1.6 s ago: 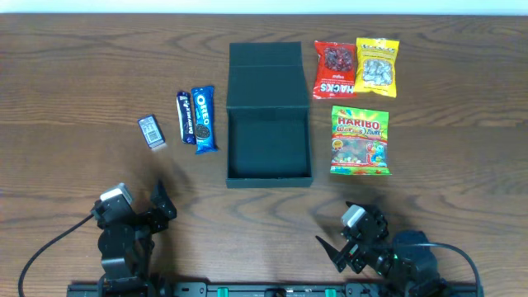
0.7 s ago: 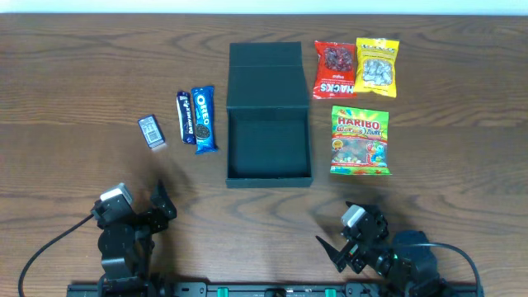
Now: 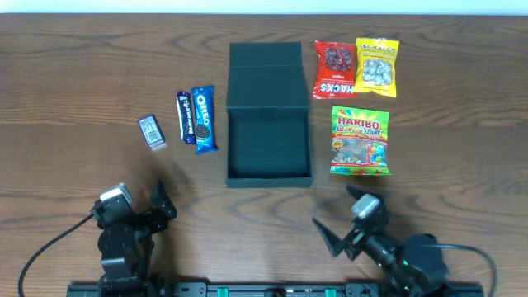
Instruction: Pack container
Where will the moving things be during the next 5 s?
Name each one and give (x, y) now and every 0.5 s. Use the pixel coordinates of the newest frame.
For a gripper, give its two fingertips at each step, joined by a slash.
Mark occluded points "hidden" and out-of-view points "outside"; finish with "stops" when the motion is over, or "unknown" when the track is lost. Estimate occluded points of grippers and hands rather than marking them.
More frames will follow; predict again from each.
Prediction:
green Haribo candy bag: (360, 140) (360, 140) (360, 140) (358, 138) (360, 137) (338, 129) (291, 127) (277, 142) (277, 148) stops
left gripper: (120, 186)/(159, 181) (120, 186)/(159, 181) (120, 186)/(159, 181) (120, 186)/(159, 181) (120, 186)/(159, 181) (120, 186)/(159, 181) (120, 186)/(159, 181) (120, 186)/(159, 181) (120, 186)/(159, 181) (134, 181)/(172, 178) (151, 158)/(188, 158)
right gripper: (313, 219)/(347, 187) (325, 181)/(364, 162) (337, 142)/(380, 137) (343, 141)/(374, 139) (349, 141)/(370, 140) (330, 137)/(347, 136) (285, 138)/(301, 137) (264, 137)/(288, 137) (268, 137)/(308, 135) (289, 163)/(331, 151) (297, 149)/(339, 140)

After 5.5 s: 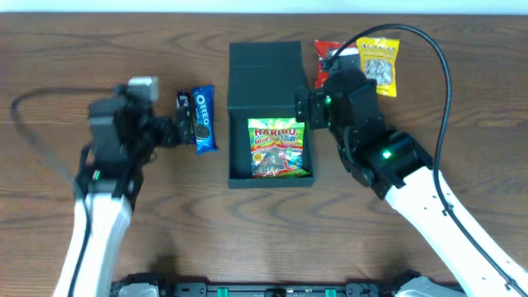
blue Oreo pack: (204, 120) (204, 120) (204, 120) (205, 119) (206, 119) (207, 115) (219, 109) (239, 136) (245, 143) stops
left gripper: (142, 120)/(183, 119) (173, 112)/(209, 111) (185, 116)/(214, 116) (191, 119)/(214, 119) (196, 121)/(214, 121) (198, 120)/(215, 121) (206, 116)/(226, 118) (228, 132)/(245, 135) (234, 135)/(251, 139) (238, 130)/(259, 134) (240, 130)/(262, 134)
right gripper: (300, 105)/(344, 101) (318, 105)/(361, 103) (318, 111)/(362, 109) (318, 112)/(362, 109) (319, 112)/(363, 109) (326, 110)/(369, 107) (337, 107)/(381, 106) (337, 112)/(381, 110) stops

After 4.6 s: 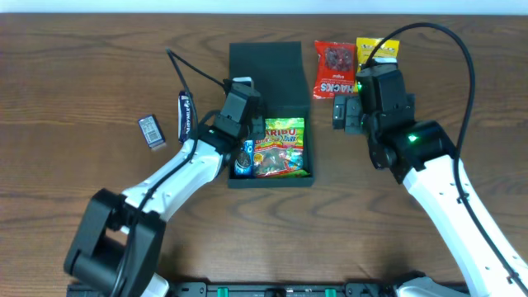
red Hacks candy bag: (335, 70) (335, 70) (335, 70) (335, 70) (335, 70) (335, 68) (335, 59) (310, 66) (276, 110) (273, 137) (275, 141)
left gripper: (239, 129)/(262, 133) (240, 130)/(262, 134) (237, 124)/(259, 127) (233, 116)/(257, 118) (229, 115)/(260, 117) (223, 112)/(266, 116) (210, 111)/(255, 112) (184, 120)/(233, 119) (158, 128)/(208, 127) stops
right gripper: (337, 111)/(381, 111) (337, 111)/(381, 111) (335, 92)/(376, 93) (333, 70)/(369, 74) (326, 73)/(356, 76) (327, 78)/(349, 80) (329, 72)/(346, 74) (311, 80)/(326, 78) (285, 118)/(297, 111) (281, 137)/(292, 128) (283, 139)/(294, 129)

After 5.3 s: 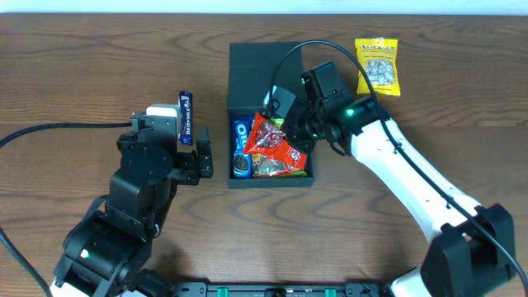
yellow Hacks candy bag: (378, 67) (378, 67) (378, 67) (378, 67) (378, 67) (378, 67) (378, 66) (378, 63) (367, 57) (319, 74) (273, 131)
left gripper: (155, 129)/(205, 127) (155, 129)/(205, 127) (155, 129)/(205, 127) (155, 129)/(205, 127) (156, 128)/(206, 127) (162, 126)/(212, 126) (164, 122)/(214, 122) (164, 120)/(214, 120) (162, 120)/(212, 120) (155, 119)/(205, 118) (148, 117)/(199, 117)
right gripper: (285, 139)/(296, 129) (282, 144)/(293, 135) (302, 122)/(319, 114) (334, 87)/(359, 83) (361, 56)/(394, 56) (359, 54)/(394, 58) (364, 67)/(391, 71) (368, 71)/(386, 74) (362, 68)/(378, 69) (326, 89)/(339, 83) (282, 134)/(293, 125)

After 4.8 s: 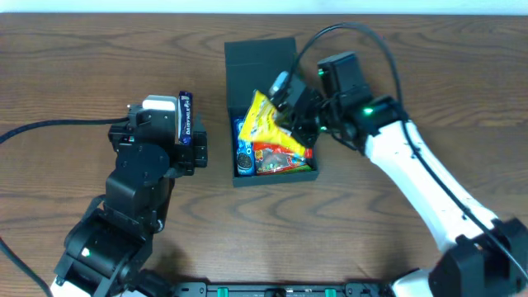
yellow Hacks candy bag: (271, 126) (277, 142) (282, 149) (283, 148) (284, 148) (284, 148) (285, 148) (283, 148) (280, 148) (276, 148) (276, 148)
left gripper: (148, 117)/(199, 117) (148, 117)/(199, 117) (148, 117)/(199, 117) (151, 117)/(201, 117) (163, 115)/(209, 118) (179, 118)/(219, 121) (190, 118)/(227, 119) (193, 117)/(229, 117) (193, 117)/(229, 117) (193, 118)/(229, 118) (175, 110)/(212, 110)
right gripper: (282, 131)/(293, 122) (281, 141)/(292, 132) (282, 146)/(292, 137) (288, 140)/(304, 124) (312, 115)/(334, 93) (322, 107)/(347, 83) (322, 111)/(347, 87) (320, 124)/(344, 102) (317, 143)/(338, 124) (314, 162)/(332, 145) (326, 144)/(352, 136)

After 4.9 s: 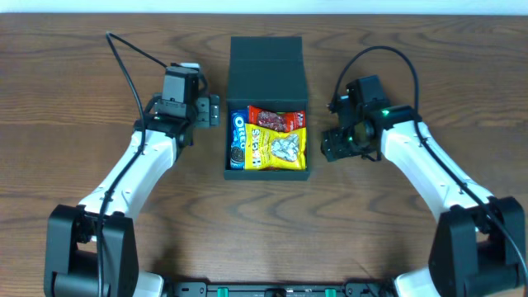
dark blue Dairy Milk bar: hidden (186, 118) (186, 118) (184, 113) (190, 111) (224, 120) (228, 125) (232, 131) (236, 136) stops
left gripper: (177, 111)/(214, 111) (170, 109)/(203, 108) (179, 117)/(199, 117) (178, 113)/(196, 113) (183, 111)/(200, 111) (217, 120)/(233, 123) (190, 123)/(211, 122) (164, 127)/(189, 121) (137, 130)/(167, 120) (146, 136)/(173, 127) (148, 135)/(171, 128)
right gripper: (324, 146)/(350, 137) (331, 138)/(361, 132) (331, 138)/(361, 132) (329, 133)/(361, 128) (329, 127)/(362, 124) (333, 121)/(368, 119) stops

